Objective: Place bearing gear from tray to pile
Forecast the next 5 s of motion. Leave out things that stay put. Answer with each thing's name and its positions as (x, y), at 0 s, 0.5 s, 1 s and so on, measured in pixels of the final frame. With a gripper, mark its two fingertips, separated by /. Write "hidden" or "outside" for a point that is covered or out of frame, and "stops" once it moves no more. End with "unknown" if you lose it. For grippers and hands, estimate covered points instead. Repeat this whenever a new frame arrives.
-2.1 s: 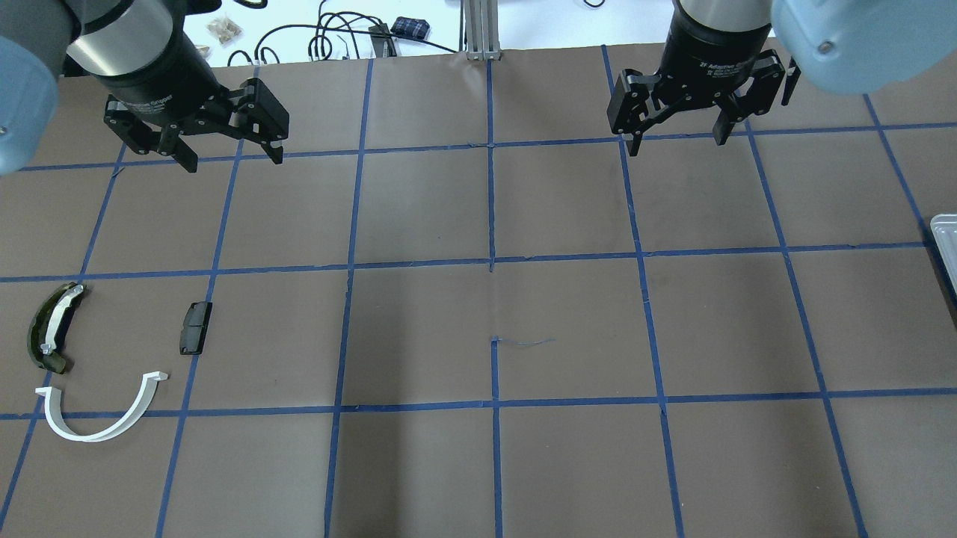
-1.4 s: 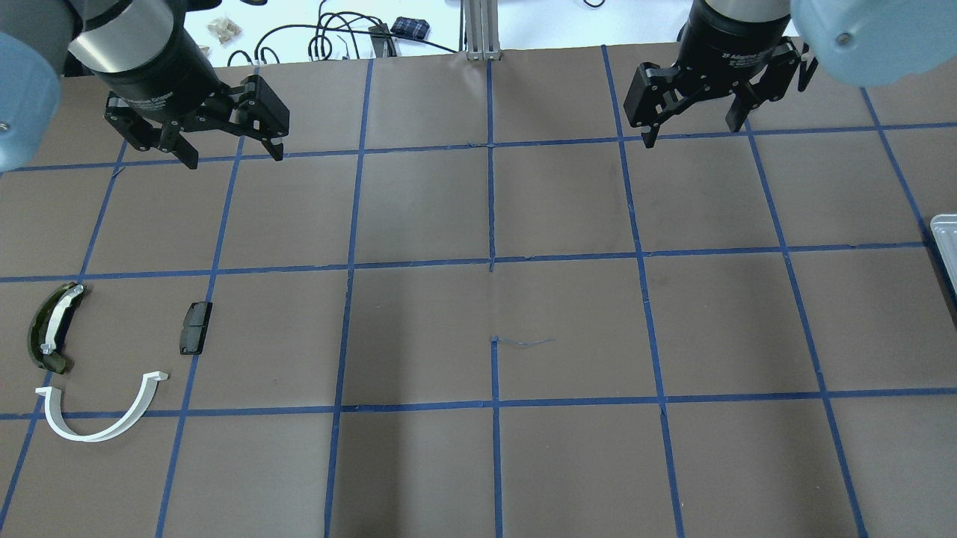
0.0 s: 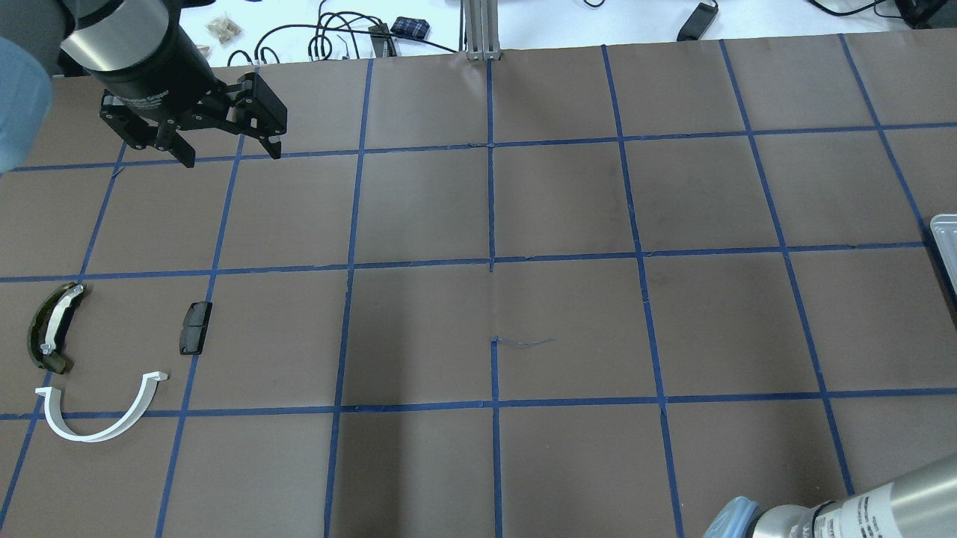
small black bearing gear: hidden hidden hidden hidden hidden hidden hidden hidden (543, 200) (526, 218) (507, 237)
robot's right gripper: outside outside outside outside outside outside outside (787, 149)/(802, 143) (552, 196)/(566, 195) (483, 235)/(496, 236) (482, 255)/(500, 256)

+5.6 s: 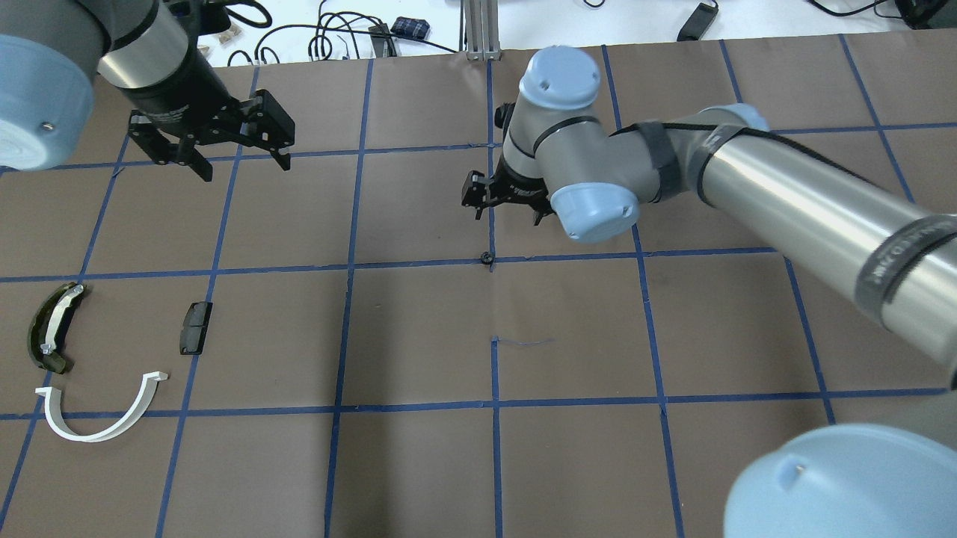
small black bearing gear: (486, 259) (486, 259) (486, 259) (486, 259) (484, 257) (468, 245) (331, 233) (203, 265) (120, 306) (125, 320) (129, 324)
robot's left gripper: (255, 173)/(321, 160) (378, 195)/(434, 182) (454, 238)/(504, 230) (473, 256)/(523, 249) (486, 258)/(509, 255) (463, 245)/(476, 243) (324, 224)/(338, 225) (181, 262)/(195, 263) (116, 308)/(129, 308) (114, 311)/(132, 311) (120, 219)/(165, 221)
robot's right gripper: (520, 182)/(576, 187) (659, 140)/(724, 136) (838, 143)/(905, 128) outside outside outside outside outside outside outside (842, 171)/(856, 168)

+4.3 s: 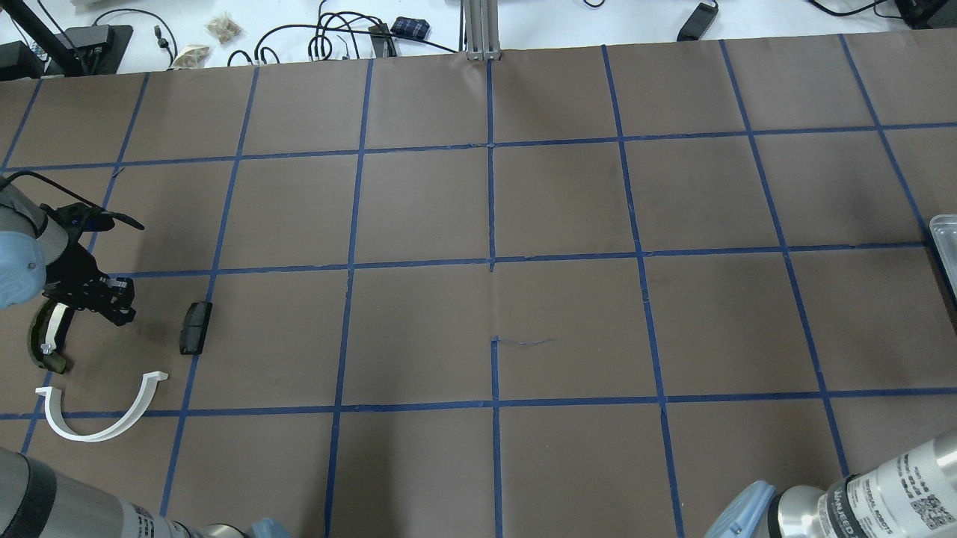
small black bearing gear: hidden (887, 181) (729, 176) (600, 210) (526, 247) (490, 269) stops
robot's left gripper: (118, 317)/(131, 317) (107, 263)/(146, 265) (179, 179)/(221, 180) (290, 173)/(335, 168) (321, 190)/(367, 183) (318, 195)/(365, 188) (348, 215)/(397, 207) (428, 258)/(478, 250) (453, 278)/(499, 272) (471, 278)/(506, 272) (483, 279)/(500, 277)
robot's right gripper: outside (903, 185)/(917, 182) (723, 169)/(738, 167) (551, 225)/(566, 225) (504, 260)/(517, 260) (482, 254)/(510, 256) (531, 190)/(591, 192) (609, 128)/(686, 124) (660, 148)/(740, 140) (663, 157)/(748, 147) (665, 159)/(749, 143)

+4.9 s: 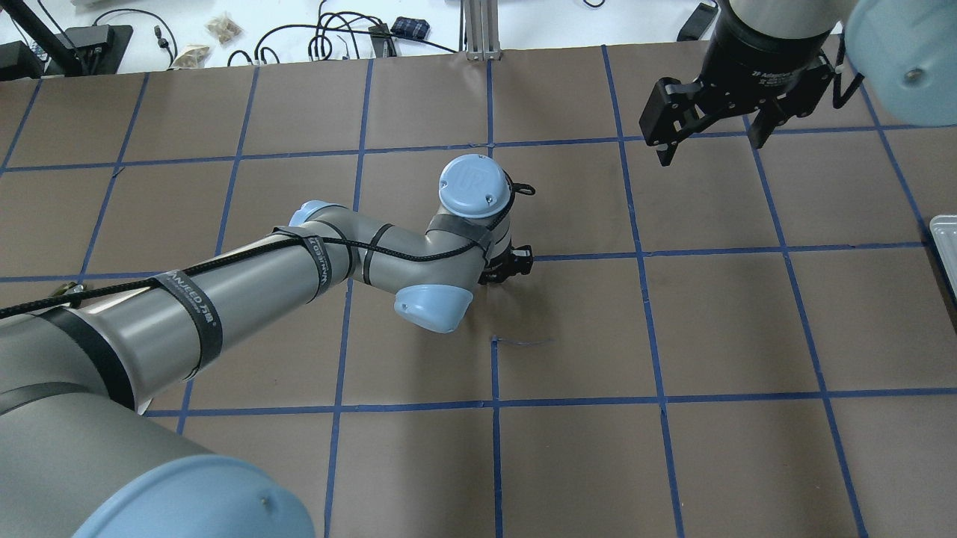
small black bearing gear: (487, 273) (483, 264) (360, 254) (242, 253) (197, 282) (152, 312) stops
robot's left gripper: (482, 281)/(501, 278) (448, 257)/(465, 256) (312, 239)/(329, 240) (195, 268)/(212, 270) (136, 308)/(151, 310) (142, 317)/(157, 318) (142, 316)/(157, 317) (128, 304)/(161, 307) (145, 240)/(190, 244) (213, 173)/(273, 173) (253, 180)/(324, 179)

